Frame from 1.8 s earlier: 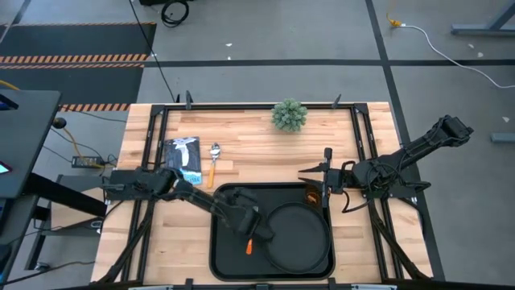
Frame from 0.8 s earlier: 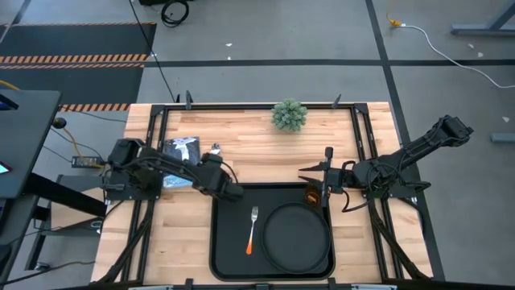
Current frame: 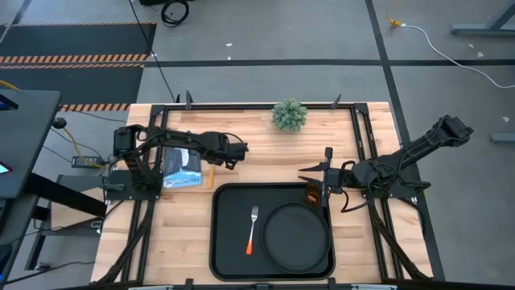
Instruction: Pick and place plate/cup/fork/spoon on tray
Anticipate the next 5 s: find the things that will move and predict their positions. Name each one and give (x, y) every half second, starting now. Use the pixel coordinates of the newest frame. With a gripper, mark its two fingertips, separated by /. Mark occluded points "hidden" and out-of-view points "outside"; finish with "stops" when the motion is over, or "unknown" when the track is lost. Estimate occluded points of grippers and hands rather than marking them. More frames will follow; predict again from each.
spoon with orange handle: (213, 165) (213, 165) (213, 165) (213, 165) (213, 165) (220, 159) (227, 152) (232, 178) (237, 205) (239, 224) (236, 229)
robot's left gripper: (211, 155)/(216, 157) (206, 158)/(210, 159) (211, 160)/(216, 162) (211, 164)/(219, 166) (214, 168)/(216, 168) (217, 165)/(219, 165) (229, 162)/(231, 163) (234, 186)/(236, 186) (237, 207)/(239, 208) (239, 225)/(241, 225) (236, 228)/(239, 229)

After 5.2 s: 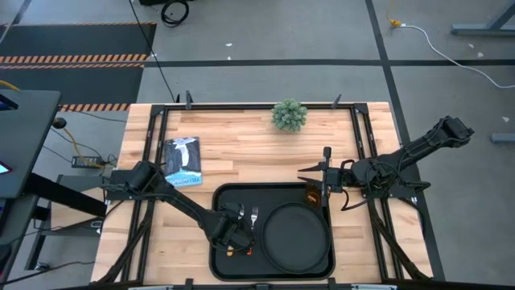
robot's left gripper: (234, 228)/(238, 229) (230, 220)/(238, 222) (256, 197)/(257, 200) (265, 174)/(265, 174) (240, 155)/(240, 155) (228, 153)/(228, 153) (216, 160)/(216, 160) (209, 166)/(209, 166) (198, 177)/(198, 177) (189, 172)/(189, 172) (194, 181)/(194, 181)
robot's right gripper: (298, 177)/(298, 171) (298, 177)/(298, 171) (300, 175)/(300, 169) (307, 163)/(308, 157) (314, 160)/(314, 156) (318, 161)/(319, 157) (324, 157)/(324, 157) (323, 151)/(323, 150) stops

